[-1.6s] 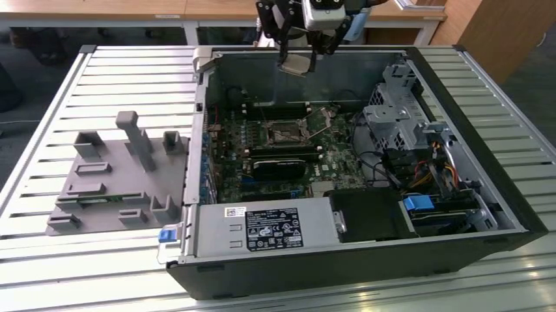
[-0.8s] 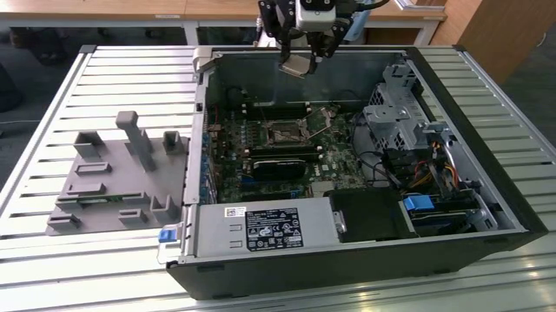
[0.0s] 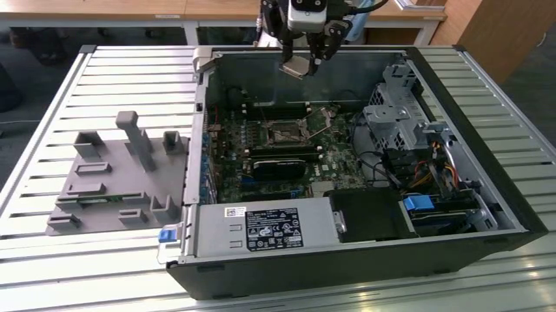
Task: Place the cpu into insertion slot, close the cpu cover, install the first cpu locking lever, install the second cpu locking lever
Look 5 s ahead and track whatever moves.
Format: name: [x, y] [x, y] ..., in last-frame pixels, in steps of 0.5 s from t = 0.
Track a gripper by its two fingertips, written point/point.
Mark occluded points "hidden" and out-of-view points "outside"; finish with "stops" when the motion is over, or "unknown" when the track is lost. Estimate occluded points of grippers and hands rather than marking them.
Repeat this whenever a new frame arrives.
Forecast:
gripper: [309, 81]/[288, 71] [309, 82]/[289, 71] [309, 83]/[290, 71] [309, 84]/[291, 71] [309, 86]/[292, 72] [309, 87]/[294, 73] [308, 88]/[295, 73] [308, 89]/[296, 74] [307, 91]/[297, 75] stops

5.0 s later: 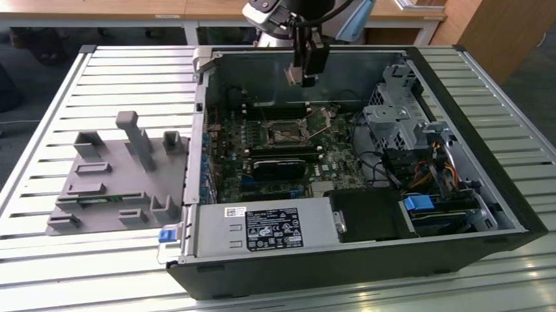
silver CPU chip: [297, 75] [296, 78] [296, 81] [295, 84] [295, 87] [294, 90] [294, 92] [294, 95] [293, 97] stops
gripper: [306, 94]/[299, 77] [304, 96]/[299, 79] [303, 98]/[298, 82] [303, 102]/[298, 86] [302, 106]/[297, 89] [302, 108]/[297, 91] [301, 109]/[296, 93] [300, 111]/[296, 95] [300, 113]/[295, 97] stops

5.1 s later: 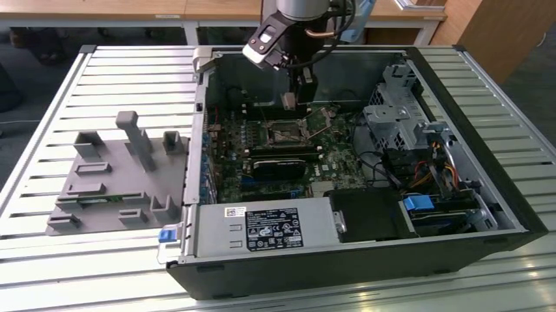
silver CPU chip: [292, 101] [292, 103] [291, 104] [291, 105] [290, 106] [290, 107] [289, 109] [289, 110] [289, 111] stops
gripper: [299, 117]/[294, 101] [298, 118]/[294, 102] [298, 120]/[293, 104] [298, 121]/[293, 105] [297, 122]/[293, 107] [296, 124]/[292, 108] [296, 125]/[292, 109] [296, 126]/[292, 110] [296, 127]/[291, 111] stops

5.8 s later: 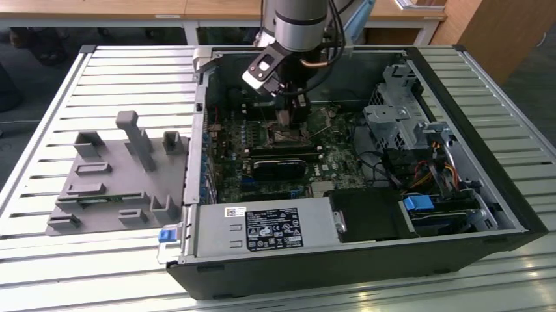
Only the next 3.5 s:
silver CPU chip: [287, 118] [286, 120] [286, 123] [286, 125] [285, 127] stops
gripper: [293, 134]/[289, 118] [292, 136]/[288, 120] [292, 137]/[288, 122] [291, 139]/[287, 124] [290, 141]/[287, 126] stops

